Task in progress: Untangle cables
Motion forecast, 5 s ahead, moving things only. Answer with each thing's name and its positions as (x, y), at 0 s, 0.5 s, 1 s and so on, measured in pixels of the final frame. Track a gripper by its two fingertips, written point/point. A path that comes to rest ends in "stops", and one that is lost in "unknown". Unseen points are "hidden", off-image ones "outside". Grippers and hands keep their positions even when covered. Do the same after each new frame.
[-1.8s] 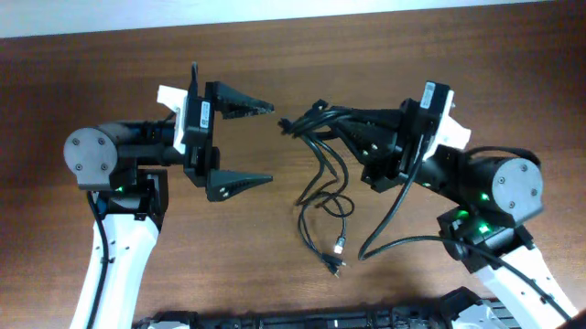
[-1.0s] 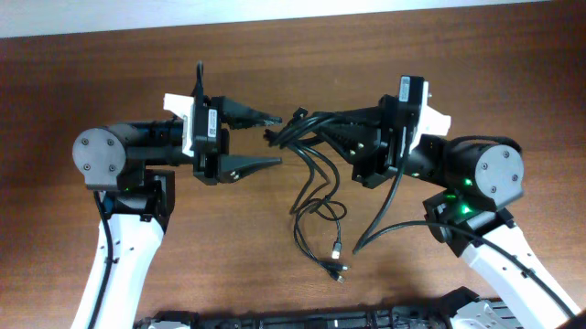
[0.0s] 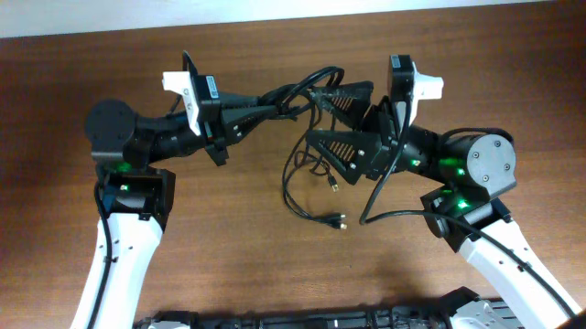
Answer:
black cable: (309, 155) (299, 140) (294, 130) (306, 143) (308, 151) (300, 156) (301, 163) (302, 163) (302, 161) (307, 155) hidden
black cable: (307, 128) (291, 108) (282, 96) (295, 117) (296, 129) (279, 135) (268, 144) (264, 139) (264, 138) (269, 137) (293, 149)
black cable: (300, 139) (289, 120) (281, 108) (291, 123) (292, 130) (275, 131) (258, 137) (252, 133) (252, 132) (254, 132) (264, 138)
robot's left gripper: (276, 104)/(277, 105) (286, 98)/(287, 98) (242, 63)/(242, 63) (271, 83)/(271, 83) (279, 104)/(279, 104) (246, 69)/(251, 73) (186, 127)/(233, 131) (145, 142)/(197, 147) stops
robot's right gripper: (307, 132)/(311, 91) (308, 109)/(308, 109) (301, 148)/(302, 127) (305, 123)/(314, 111) (321, 95)/(322, 93) (317, 136)/(318, 133) (332, 133)/(361, 136) (275, 131)/(312, 140) (249, 153)/(268, 165) (317, 85)/(317, 85) outside

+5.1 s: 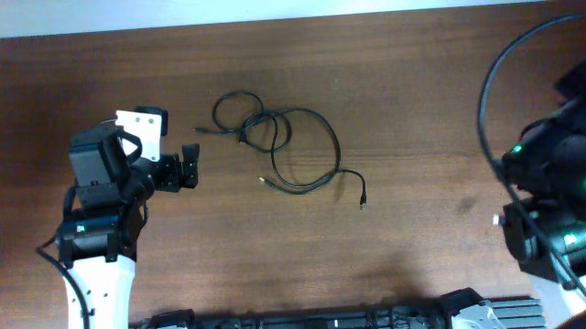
black cable: (298, 151) (298, 151) (298, 151) (298, 151) (298, 151) (301, 141) (310, 110) (320, 73) (321, 60) (320, 45) (347, 54)
black cable: (266, 139) (266, 139) (266, 139) (266, 139) (266, 139) (266, 134) (281, 131) (300, 128) (304, 128) (290, 124) (242, 116)
robot's left gripper: (145, 142)/(197, 147) (146, 142)/(197, 147) (146, 142)/(197, 147) (146, 142)/(197, 147) (146, 142)/(197, 147) (146, 142)/(197, 147) (146, 142)/(197, 147) (146, 142)/(197, 147) (261, 128)/(280, 147) (274, 124)/(274, 124) (191, 140)/(191, 140)
robot's right gripper: outside outside (559, 123)/outside (359, 125)/(385, 111) (316, 143)/(332, 126) (313, 135)/(313, 135) (326, 4)/(326, 4) outside outside outside outside

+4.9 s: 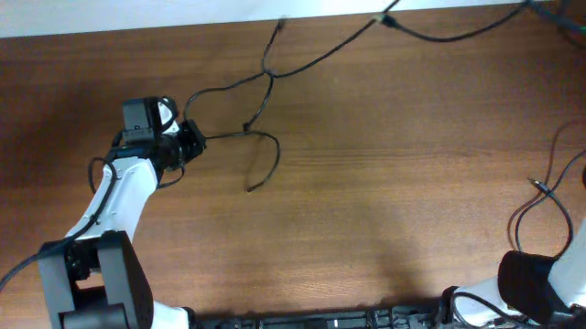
black cable: (334, 48) (396, 80) (457, 113) (494, 133) (494, 133) (494, 133) (494, 133) (494, 133) (494, 133) (496, 136) (498, 140)
black cable: (243, 114) (239, 123) (236, 132) (252, 137) (298, 137) (330, 154) (357, 108) (481, 67) (533, 53) (547, 110) (554, 146)
robot's left gripper: (203, 139)/(203, 139) (182, 146)/(182, 146) (187, 145)/(187, 145) (231, 100)/(231, 100) (272, 129)/(272, 129) (294, 130)/(298, 146) (293, 125)/(299, 155) (248, 93)/(286, 126) (201, 108)/(252, 127) stops
robot's right gripper: outside outside outside (524, 28)/(566, 30) (321, 140)/(317, 80) (316, 114)/(316, 114) (366, 57)/(367, 57) outside outside outside (555, 30)/outside

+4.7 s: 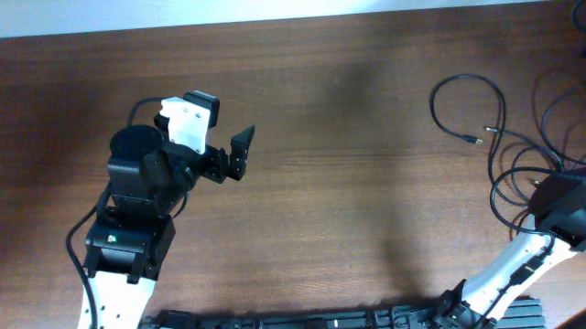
robot's left gripper: (201, 108)/(252, 127) (201, 108)/(252, 127) (201, 108)/(252, 128) (193, 116)/(246, 134) (166, 164)/(225, 178) (159, 185)/(212, 188) (162, 193)/(212, 195) stops
robot's right gripper: outside (491, 35)/(540, 49) (478, 36)/(526, 47) (478, 37)/(526, 48) (478, 37)/(526, 48) (478, 37)/(526, 48) (478, 37)/(526, 48) (478, 37)/(526, 48) (478, 37)/(526, 48) (479, 37)/(527, 48) (477, 25)/(538, 27)

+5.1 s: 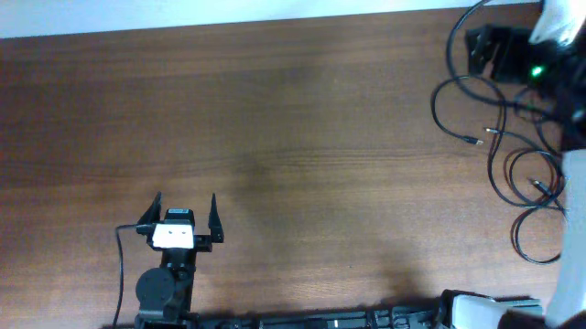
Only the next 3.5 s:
robot's right gripper: (462, 43)/(517, 45) (416, 125)/(457, 122) (418, 158)/(463, 151) (417, 178)/(465, 173) stops

